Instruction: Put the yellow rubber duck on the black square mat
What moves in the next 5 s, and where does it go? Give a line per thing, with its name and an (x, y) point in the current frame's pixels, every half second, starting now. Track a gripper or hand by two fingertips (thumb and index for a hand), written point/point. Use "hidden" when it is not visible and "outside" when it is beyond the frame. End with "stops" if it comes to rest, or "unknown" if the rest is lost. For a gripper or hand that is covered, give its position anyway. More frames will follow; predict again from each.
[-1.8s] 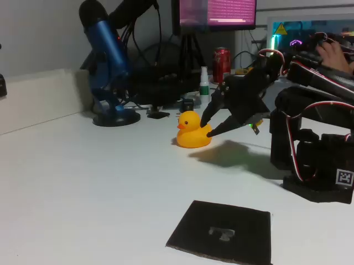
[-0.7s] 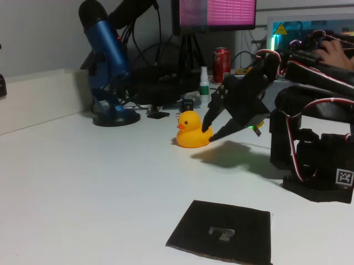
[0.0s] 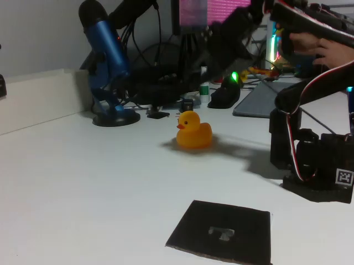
human hand on the left: (291, 36)/(293, 49) (282, 32)/(280, 42) (273, 29)/(268, 37) (274, 35)/(270, 41) (278, 39)/(276, 46) (278, 42)/(278, 50) (278, 44)/(279, 54) (274, 39)/(277, 48) (274, 31)/(269, 32) (277, 24)/(265, 19) (285, 28)/(275, 28)
human hand on the right: (320, 42)/(308, 52) outside outside outside (323, 65)/(313, 74) (322, 66)/(312, 74) (321, 67)/(311, 75) (322, 66)/(312, 74) (318, 67)/(314, 76) (314, 68)/(315, 77) (311, 68)/(315, 78)
gripper: (186, 86)/(183, 81) (166, 52)/(164, 47) (155, 62)/(152, 57) (160, 80)/(157, 76) (179, 84)/(176, 81) (190, 106)/(186, 103) (190, 107)/(175, 94) (185, 96)/(167, 79) (177, 74)/(161, 53) (182, 63)/(163, 47) (191, 71)/(172, 60)

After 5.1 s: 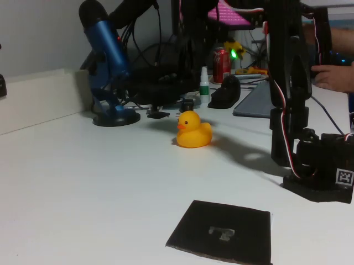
human hand on the left: (288, 29)/(278, 30) (288, 33)/(279, 36) (288, 34)/(279, 38) (282, 40)/(275, 46) (282, 42)/(275, 49) (268, 44)/(259, 52) (269, 43)/(261, 51) (282, 43)/(275, 49) (270, 44)/(260, 54) (272, 45)/(263, 54) (274, 47)/(266, 55)
gripper: (195, 77)/(176, 66) (201, 89)/(182, 82) (204, 93)/(185, 88) (207, 110)/(186, 110) (209, 115)/(187, 117) (199, 119)/(173, 122) (202, 118)/(178, 120) (211, 116)/(189, 118) (203, 119)/(179, 121) (206, 121)/(183, 124) (208, 126)/(185, 130)

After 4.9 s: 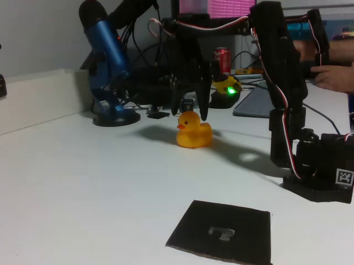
yellow rubber duck: (194, 131) (197, 131) (200, 132) (203, 133) (204, 133) (204, 133) (204, 133) (204, 133) (206, 133) (206, 133) (181, 109)
human hand on the left: (274, 47)/(265, 55) (275, 48)/(267, 56) (276, 49)/(269, 57) (277, 49)/(270, 58) (277, 49)/(270, 58) (279, 47)/(272, 56) (283, 45)/(276, 53) (286, 48)/(279, 56) (286, 49)/(279, 57) (283, 45)/(277, 53) (279, 34)/(270, 38)
gripper: (206, 121)/(183, 125) (209, 130)/(186, 136) (207, 131)/(185, 136) (208, 132)/(198, 134) (208, 132)/(196, 135) (207, 131)/(187, 135) (214, 119)/(196, 120) (216, 127)/(198, 131) (217, 128)/(200, 131) (217, 128)/(207, 130) (201, 97)/(191, 95)

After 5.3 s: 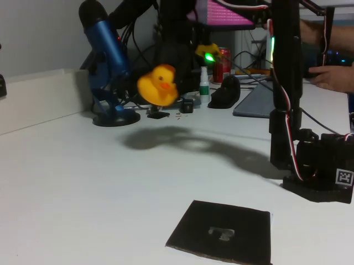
yellow rubber duck: (158, 86) (145, 93) (171, 129) (227, 167) (270, 207) (275, 226) (284, 238) stops
human hand on the left: (276, 25)/(264, 26) (274, 25)/(274, 32) outside outside outside outside (309, 30)/(310, 38) (310, 30)/(310, 39) outside outside outside
gripper: (174, 85)/(161, 80) (164, 91)/(144, 86) (196, 118)/(174, 119) (254, 147)/(240, 157) (289, 173)/(282, 189) (279, 171)/(270, 190) (265, 168)/(252, 186) (275, 170)/(264, 189) (283, 172)/(272, 197) (287, 182)/(275, 218) (305, 185)/(301, 223)

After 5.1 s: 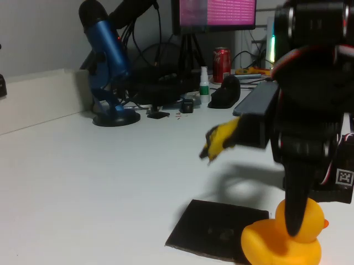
yellow rubber duck: (284, 238) (284, 236) (258, 220) (230, 202) (233, 200) (238, 209) (240, 216) stops
human hand on the left: outside outside outside (305, 31)/(306, 39) (306, 32)/(306, 38) (306, 32)/(306, 39) (301, 29)/(296, 31) (293, 23)/(278, 18) (289, 21)/(281, 16) (292, 40)/(284, 34) (296, 62)/(285, 58)
gripper: (305, 187)/(301, 226) (305, 194)/(301, 234) (305, 195)/(302, 218) (263, 186)/(251, 204) (264, 175)/(253, 193) (264, 174)/(243, 206) (249, 169)/(220, 198) (182, 80)/(142, 69) (196, 59)/(184, 53) (200, 78)/(198, 77) (207, 121)/(206, 119)

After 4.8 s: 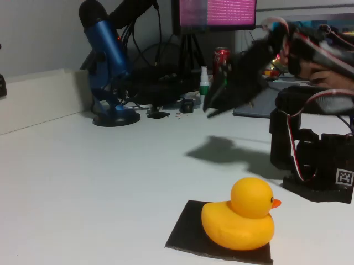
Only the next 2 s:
gripper: (207, 115)/(205, 113) (208, 126)/(207, 125) (208, 127)/(207, 126) (212, 139)/(211, 138) (212, 139)/(211, 138)

